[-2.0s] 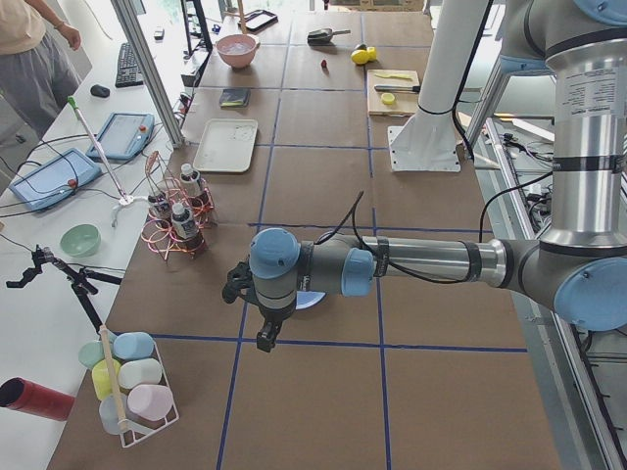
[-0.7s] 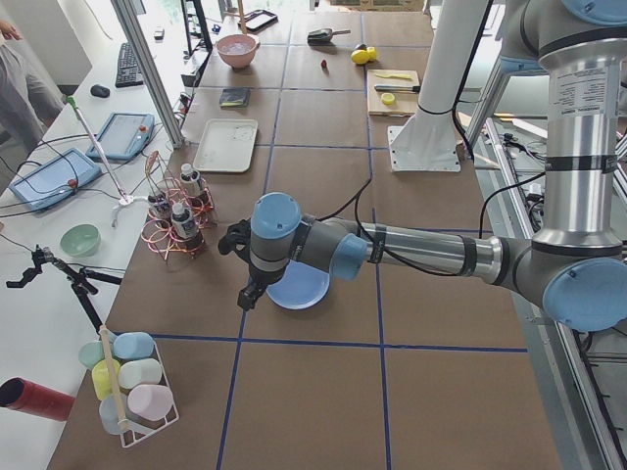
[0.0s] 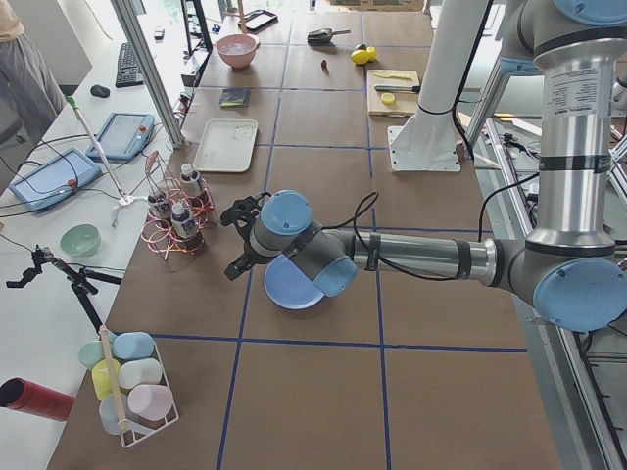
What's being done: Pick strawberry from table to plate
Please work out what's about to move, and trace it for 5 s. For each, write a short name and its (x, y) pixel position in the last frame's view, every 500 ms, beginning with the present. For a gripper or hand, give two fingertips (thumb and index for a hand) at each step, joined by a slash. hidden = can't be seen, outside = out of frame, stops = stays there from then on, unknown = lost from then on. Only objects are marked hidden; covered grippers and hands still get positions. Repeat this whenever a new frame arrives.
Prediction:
blue plate: (297, 282) (296, 281) (295, 279) (294, 270) (290, 222) (296, 180) (313, 144) (318, 138) (319, 141) stops
left gripper: (227, 274)/(232, 280) (247, 290)/(253, 295) (267, 306)/(274, 310) (283, 310)/(290, 313) (278, 254)/(284, 257) (284, 207)/(290, 210) (303, 170)/(308, 172) (303, 163)/(308, 165) (297, 165)/(302, 168) (286, 183)/(292, 186) (263, 253)/(270, 256)

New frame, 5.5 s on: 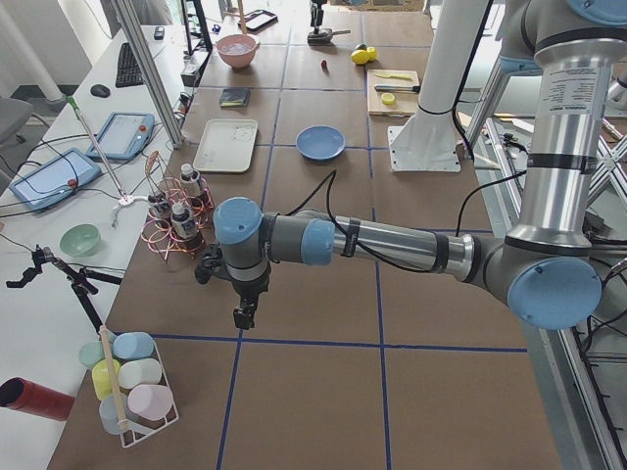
red strawberry: (324, 65) (324, 65) (324, 64) (323, 64) (322, 64) (314, 68) (310, 80) (314, 108) (319, 135) (320, 142) (320, 142)
left gripper: (238, 326)/(248, 328) (246, 334)/(255, 335) (249, 336)/(259, 337) (249, 335)/(259, 337) (249, 334)/(259, 336) (248, 332)/(258, 334) stops
right gripper: (313, 28)/(319, 28) (318, 51)/(324, 51) (320, 61)/(325, 61) (320, 62)/(325, 63) (320, 64)/(325, 65) (312, 68)/(317, 69) (308, 80)/(313, 81) (312, 108)/(317, 109) (316, 135)/(321, 136) (310, 126)/(315, 127) (301, 107)/(307, 107)
bystander's hand: outside outside outside outside (30, 19)/(36, 24) (56, 24)/(62, 28) (72, 30)/(78, 34) (69, 38)/(75, 42) (65, 45)/(72, 49) (71, 44)/(77, 48) (78, 40)/(85, 45)

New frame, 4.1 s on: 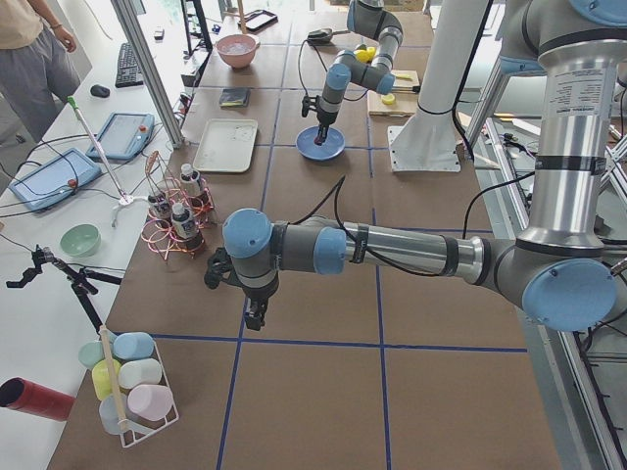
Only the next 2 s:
right gripper: (316, 141)/(322, 142) (308, 122)/(314, 123) (300, 103)/(305, 103) (294, 80)/(299, 80) (298, 41)/(303, 41)
bystander's hand: (65, 47)/(72, 51) (72, 43)/(79, 47) (80, 39)/(86, 44) (84, 38)/(90, 44) (72, 56)/(77, 62)

